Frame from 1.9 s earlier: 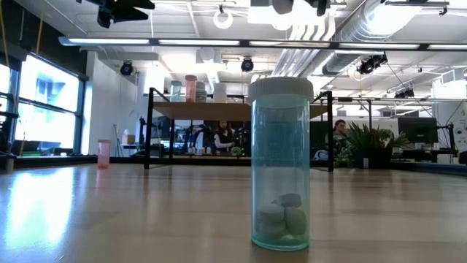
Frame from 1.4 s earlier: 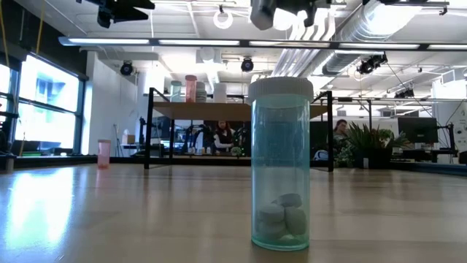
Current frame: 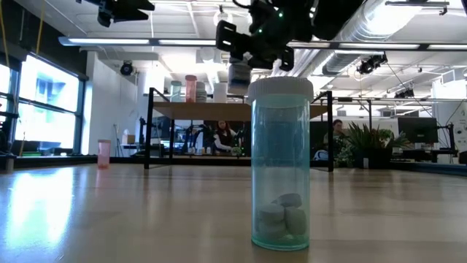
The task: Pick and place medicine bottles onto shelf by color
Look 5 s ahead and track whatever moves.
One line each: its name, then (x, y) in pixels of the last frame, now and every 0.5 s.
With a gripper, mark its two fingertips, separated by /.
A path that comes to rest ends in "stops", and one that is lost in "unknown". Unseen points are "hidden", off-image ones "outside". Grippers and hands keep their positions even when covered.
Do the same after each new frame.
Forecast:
white bottle with blue label: (239, 77) (242, 86) stops
robot's left gripper: (149, 18)/(155, 9) (149, 17)/(155, 9) (149, 17)/(155, 9) (149, 17)/(155, 10) (138, 49)/(142, 44) (115, 75)/(116, 70) (107, 89)/(112, 85) (105, 109)/(119, 105) (90, 129)/(109, 128) (93, 135)/(111, 136) (97, 142)/(115, 144)
robot's right gripper: (232, 60)/(244, 64) (235, 74)/(247, 77) (234, 77)/(248, 80) (233, 72)/(250, 77) (234, 45)/(251, 52) (253, 12)/(268, 19) (270, 7)/(286, 11) (268, 18)/(282, 19) stops

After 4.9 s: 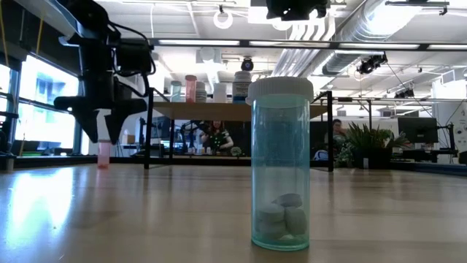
small pink pill bottle: (104, 154) (104, 154) (102, 154) (101, 154) (110, 133) (129, 93) (146, 51) (164, 37) (174, 52) (175, 73) (175, 90)
robot's left gripper: (96, 142)/(114, 144) (95, 147)/(112, 150) (98, 148)/(107, 150) (100, 149)/(107, 150) (108, 131)/(116, 132) (123, 95)/(130, 94) (143, 49)/(150, 46) (159, 31)/(165, 28) (170, 54)/(176, 52) (173, 76)/(179, 75) (170, 89)/(176, 88)
robot's right gripper: (266, 18)/(279, 20) (266, 18)/(279, 20) (266, 19)/(279, 21) (266, 20)/(279, 21) (266, 22)/(279, 23) (266, 24)/(279, 25) (266, 24)/(279, 25) (266, 27)/(279, 27) (266, 32)/(279, 32) stops

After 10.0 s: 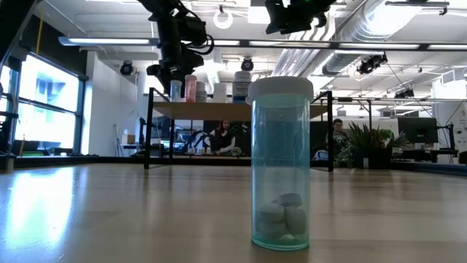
robot's left gripper: (171, 98)/(181, 97) (172, 97)/(181, 95) (173, 96)/(181, 95) (173, 82)/(180, 80) (178, 61)/(185, 57) (201, 45)/(208, 36) (199, 56)/(207, 45) (193, 53)/(200, 37) (181, 34)/(183, 13) (174, 20)/outside (170, 12)/outside
robot's right gripper: (266, 33)/(280, 33) (267, 33)/(280, 33) (269, 34)/(283, 34) (271, 34)/(285, 34) (268, 31)/(282, 31) (278, 30)/(291, 32) (305, 26)/(316, 33) (343, 42)/(355, 58) (405, 23)/(424, 44) outside outside

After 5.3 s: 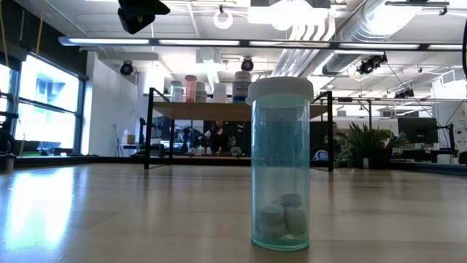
plain white medicine bottle: hidden hidden hidden hidden hidden hidden (344, 33) (276, 29) (258, 28) (253, 28) (251, 24)
robot's left gripper: (170, 12)/outside (172, 17)/outside (172, 18)/outside (172, 18)/outside (171, 18)/outside (172, 17)/outside (174, 21)/outside (178, 28)/(177, 7) (204, 30)/(207, 15) (225, 36)/(230, 23) (230, 36)/(235, 24)
robot's right gripper: outside outside outside outside outside outside (353, 13)/(361, 31) (273, 11)/(280, 23) (258, 16)/(263, 26) (258, 18)/(261, 28) (256, 17)/(258, 27)

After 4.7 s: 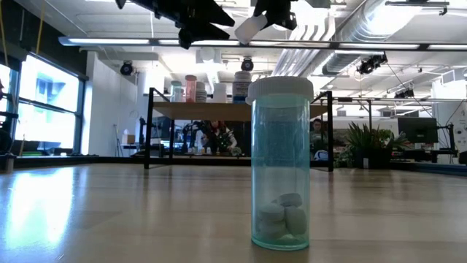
plain white medicine bottle: (251, 28) (251, 21) (247, 12) (242, 4) (242, 4) (240, 10) (238, 18) (231, 19) (223, 19) stops
robot's left gripper: (229, 37)/(234, 25) (231, 34)/(236, 22) (236, 24)/(237, 7) (238, 16)/outside (238, 12)/outside (238, 14)/(239, 1) (235, 27)/(238, 18) (227, 27)/(232, 22) (217, 26)/(223, 22) stops
robot's right gripper: (256, 17)/(259, 27) (256, 14)/(258, 25) (254, 1)/(256, 14) outside/(252, 4) outside/(250, 3) outside/(250, 15) outside/(250, 21) (236, 3)/(243, 21) outside/(239, 2) outside/(231, 9) outside/(227, 16)

